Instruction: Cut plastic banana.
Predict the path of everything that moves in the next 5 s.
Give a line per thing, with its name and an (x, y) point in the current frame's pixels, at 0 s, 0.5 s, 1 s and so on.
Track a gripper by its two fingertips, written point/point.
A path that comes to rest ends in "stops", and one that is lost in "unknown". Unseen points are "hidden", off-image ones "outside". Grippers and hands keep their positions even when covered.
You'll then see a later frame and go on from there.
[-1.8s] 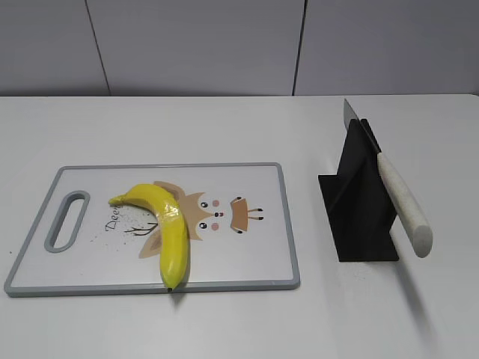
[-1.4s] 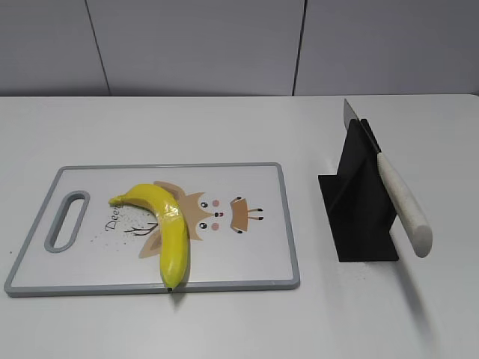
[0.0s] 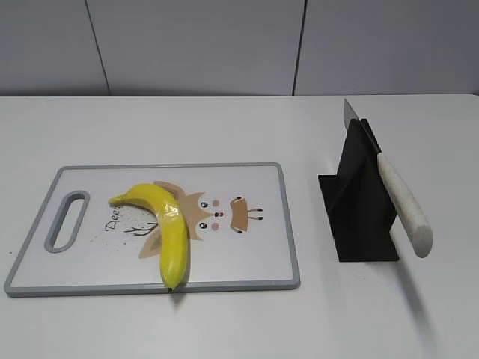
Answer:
white-handled knife: (384, 169) (384, 169) (384, 169) (384, 169) (384, 169) (384, 169) (384, 168) (389, 161) (395, 129) (379, 75) (319, 52)
robot's right gripper: outside outside outside (400, 196)/(451, 198) (386, 213)/(436, 212) (375, 233)/(416, 231) (386, 230)/(403, 229) (389, 222)/(407, 222) (403, 189)/(422, 189) (392, 109)/(409, 108) (370, 94)/(380, 85)

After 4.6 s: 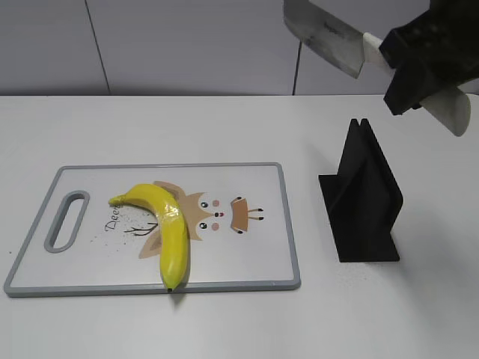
white-handled knife: (368, 58) (300, 50) (232, 60) (199, 107) (170, 136) (178, 151) (186, 166) (193, 181) (189, 191) (188, 194) (191, 165)
robot's left gripper: outside outside outside (34, 31)/(50, 82) (99, 112)/(97, 153) (106, 140)/(105, 157) (107, 155)/(107, 155) (130, 201)/(130, 201) (134, 217)/(135, 217) (135, 216)/(135, 217) (127, 179)/(127, 179)
robot's right gripper: (390, 106)/(405, 103) (350, 99)/(358, 89) (305, 99)/(308, 89) (273, 130)/(272, 120) (250, 147)/(248, 137) (252, 147)/(250, 137) (254, 157)/(252, 147) (262, 185)/(262, 175) (257, 200)/(257, 189) (256, 202)/(257, 191) (264, 165)/(266, 152)

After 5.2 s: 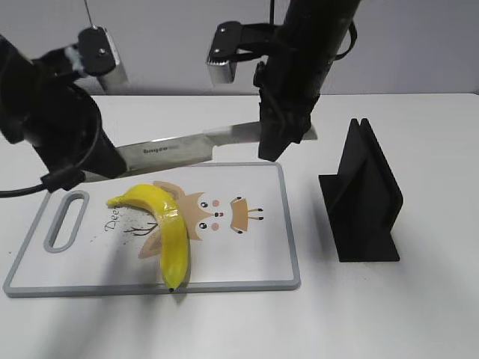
white-handled knife: (192, 150) (202, 135) (211, 120) (229, 105) (253, 82) (292, 87) (342, 109) (391, 131) (410, 142) (404, 144) (398, 146)
robot's left gripper: (118, 168)/(118, 168) (102, 140)/(102, 146) (100, 76)/(118, 121) (56, 46)/(95, 72) outside outside outside outside outside stops
robot's right gripper: (268, 153)/(269, 140) (266, 138)/(268, 124) (273, 132)/(275, 123) (276, 131)/(280, 122) (278, 107)/(291, 103) (304, 135)/(319, 135) (390, 145)/(409, 145) (420, 173)/(440, 173) (410, 182)/(429, 182) (407, 179)/(426, 179) (399, 190)/(417, 189)

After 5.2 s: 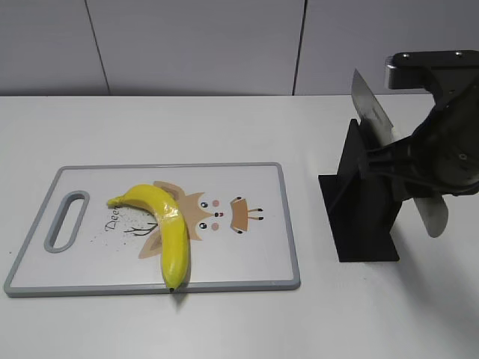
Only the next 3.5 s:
white-handled knife: (395, 147) (390, 164) (386, 171) stops
robot's right gripper: (398, 194)/(416, 193) (392, 209)/(409, 209) (377, 212)/(437, 212) (401, 179)/(457, 162) outside outside outside outside

